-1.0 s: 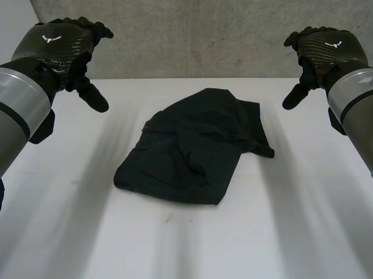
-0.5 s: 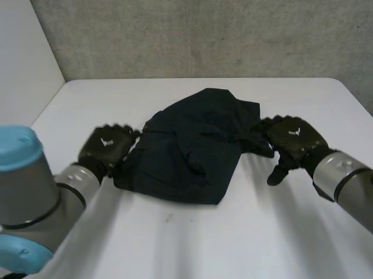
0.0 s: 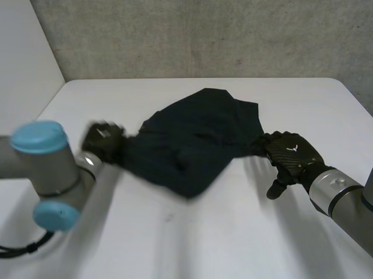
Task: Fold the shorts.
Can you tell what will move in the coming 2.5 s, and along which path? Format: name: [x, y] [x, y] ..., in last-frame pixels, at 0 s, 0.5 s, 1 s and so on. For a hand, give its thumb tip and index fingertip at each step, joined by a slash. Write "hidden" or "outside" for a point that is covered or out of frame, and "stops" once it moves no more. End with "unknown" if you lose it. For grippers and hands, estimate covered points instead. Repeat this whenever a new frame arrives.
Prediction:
dark green shorts: [190, 140] [36, 99] [113, 152] [142, 173] [130, 148] [115, 112]
left robot hand: [124, 157]/[125, 139] [97, 55]/[102, 32] [140, 134]/[153, 87] [117, 197]/[130, 159] [68, 168]/[73, 141] [20, 78]/[28, 52]
right robot hand: [270, 196]/[251, 145] [269, 201]/[249, 150] [267, 198]/[242, 149] [245, 195]/[221, 159] [232, 158]/[221, 139] [248, 108]/[238, 90]

